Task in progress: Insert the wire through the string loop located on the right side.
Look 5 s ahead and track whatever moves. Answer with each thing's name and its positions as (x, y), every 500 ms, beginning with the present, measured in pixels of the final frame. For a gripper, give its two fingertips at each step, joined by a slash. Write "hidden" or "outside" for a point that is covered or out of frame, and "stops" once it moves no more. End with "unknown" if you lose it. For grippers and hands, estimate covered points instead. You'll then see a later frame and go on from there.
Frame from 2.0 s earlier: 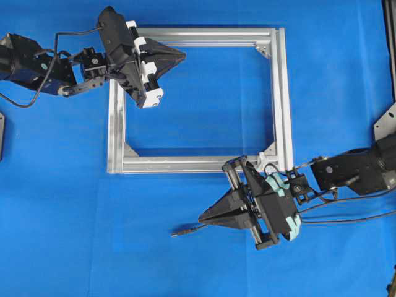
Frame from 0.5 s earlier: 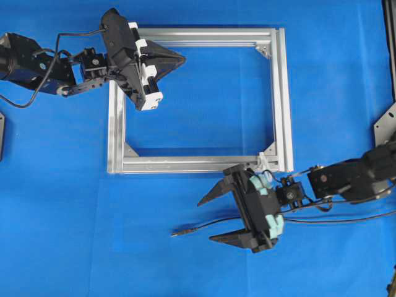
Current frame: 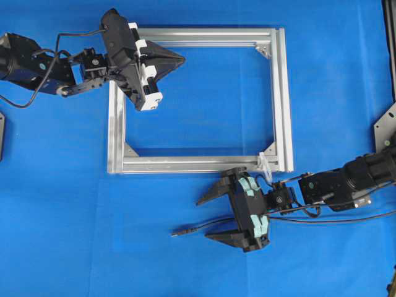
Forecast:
black wire with plug: (283, 220) (283, 217) (282, 217) (282, 218) (283, 218) (283, 218) (283, 218) (294, 212) (319, 201) (337, 192) (340, 185)
robot's right gripper: (207, 240)/(198, 203) (203, 227)/(202, 223) (203, 226)/(203, 225) (204, 228)/(204, 227) (206, 228)/(205, 227) (206, 229)/(205, 228) (206, 228)/(205, 227) (218, 223)/(218, 222) (279, 211)/(278, 210) (320, 196)/(319, 195) (319, 189)/(319, 189)

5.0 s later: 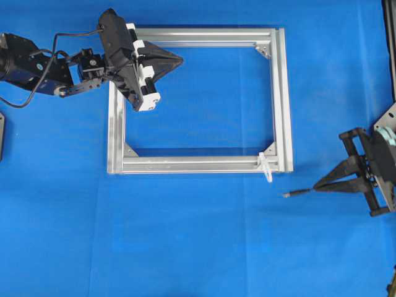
black wire with plug: (340, 185) (335, 162) (335, 162) (335, 162) (335, 162) (332, 163) (326, 166) (319, 169) stops
robot's left gripper: (180, 59)/(181, 62) (180, 59)/(181, 62) (180, 59)/(181, 62) (180, 59)/(181, 62) (180, 59)/(181, 62) (180, 59)/(181, 62) (181, 59)/(182, 62) (181, 59)/(182, 62) (182, 61)/(183, 64) (190, 114)/(190, 117) (184, 180)/(184, 183)
robot's right gripper: (319, 189)/(319, 189) (311, 166)/(311, 165) (311, 166)/(311, 165) (311, 166)/(311, 165) (311, 166)/(311, 165) (311, 166)/(311, 165) (303, 166)/(303, 166) (276, 168)/(276, 168) (270, 169)/(270, 168) stops

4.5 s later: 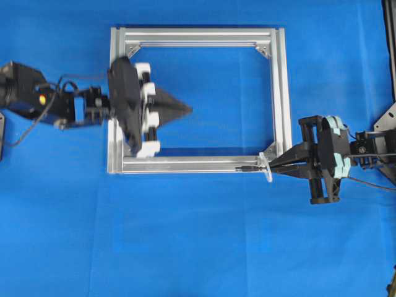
robot's left gripper: (190, 110)/(190, 113) (184, 180)/(184, 183) (197, 181)/(197, 184) (246, 170)/(246, 173) (248, 165)/(248, 178) (250, 152)/(248, 194) (251, 155)/(250, 195) (251, 155)/(249, 195) (251, 155)/(249, 195) (249, 156)/(248, 194) (251, 170)/(251, 176)

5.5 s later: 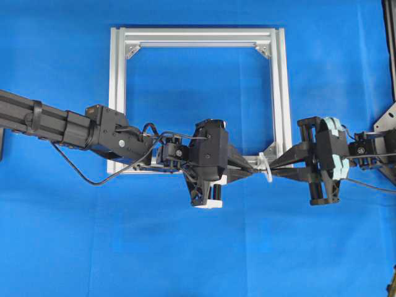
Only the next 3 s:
black wire with plug: (316, 171) (315, 172) (311, 172) (288, 173) (256, 172) (243, 168) (240, 166)
robot's left gripper: (251, 170)/(251, 176) (252, 170)/(251, 177) (244, 170)/(244, 176) (197, 161)/(196, 167) (127, 151)/(127, 157) (90, 147)/(89, 153) (90, 142)/(88, 160)
robot's right gripper: (270, 173)/(270, 167) (272, 187)/(270, 146) stops

